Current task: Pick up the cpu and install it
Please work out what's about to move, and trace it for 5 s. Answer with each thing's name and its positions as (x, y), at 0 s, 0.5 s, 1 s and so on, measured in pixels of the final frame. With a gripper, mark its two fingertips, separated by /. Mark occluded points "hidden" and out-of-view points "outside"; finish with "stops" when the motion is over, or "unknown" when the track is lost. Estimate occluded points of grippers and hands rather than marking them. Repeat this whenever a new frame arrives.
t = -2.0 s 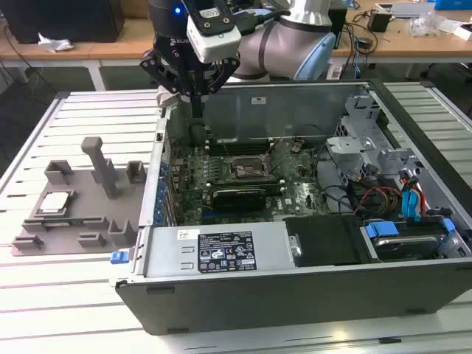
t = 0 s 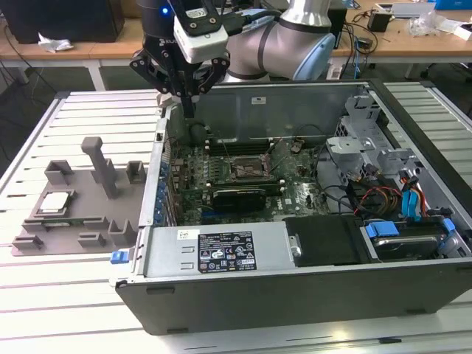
gripper: (193, 115)/(192, 115) (186, 115)/(186, 115) (180, 115)/(180, 115) (173, 115)/(173, 115) (166, 115)/(165, 115) (157, 116)/(157, 116) (148, 116)/(147, 116) (138, 116)/(137, 116) (130, 116)/(129, 116) (120, 116)/(120, 116) (110, 116)/(109, 116)

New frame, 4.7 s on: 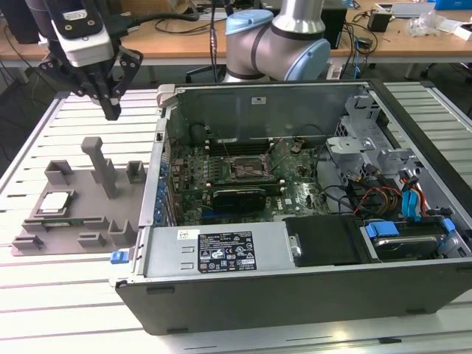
gripper: (117, 116)/(116, 116) (106, 116)/(105, 116) (93, 116)/(93, 116) (82, 117)/(81, 117) (69, 117)/(68, 117) (56, 117)/(56, 117) (51, 120)/(51, 120) (52, 124)/(52, 124) (54, 129)/(54, 129) (55, 134)/(54, 134) (55, 140)/(55, 140)

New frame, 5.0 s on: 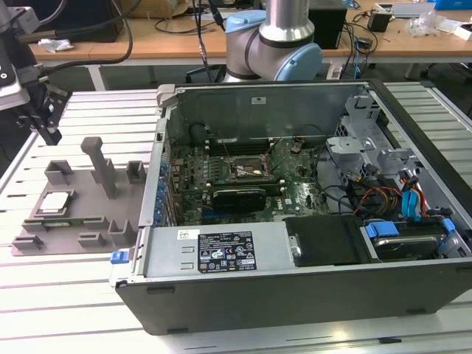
gripper: (55, 140)/(55, 140) (55, 140)/(55, 140) (55, 141)/(55, 141) (55, 141)/(55, 141) (55, 141)/(55, 141) (53, 142)/(53, 142) (53, 144)/(53, 144) (52, 147)/(52, 147) (52, 150)/(51, 150) (52, 152)/(51, 152) (51, 155)/(50, 155)

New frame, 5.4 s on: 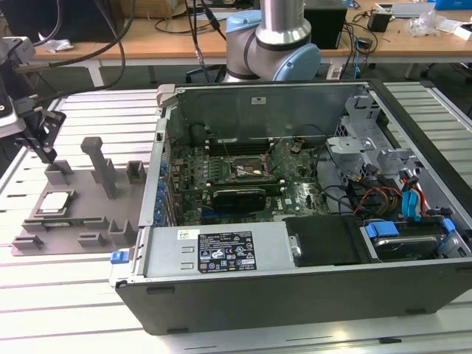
gripper: (50, 158)/(50, 158) (50, 161)/(49, 161) (48, 166)/(48, 166) (48, 172)/(47, 172) (47, 175)/(47, 175) (46, 180)/(46, 180) (46, 185)/(45, 185) (46, 192)/(46, 192) (48, 194)/(47, 194) stops

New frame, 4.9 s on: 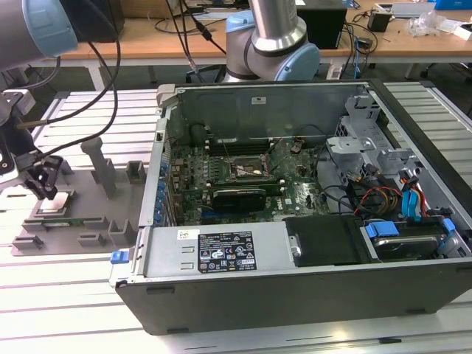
gripper: (49, 195)/(46, 195) (56, 194)/(39, 194) (60, 195)/(36, 195) (61, 197)/(37, 197) (62, 198)/(38, 198) (62, 198)/(38, 198) (65, 198)/(38, 198) (67, 200)/(40, 200) stops

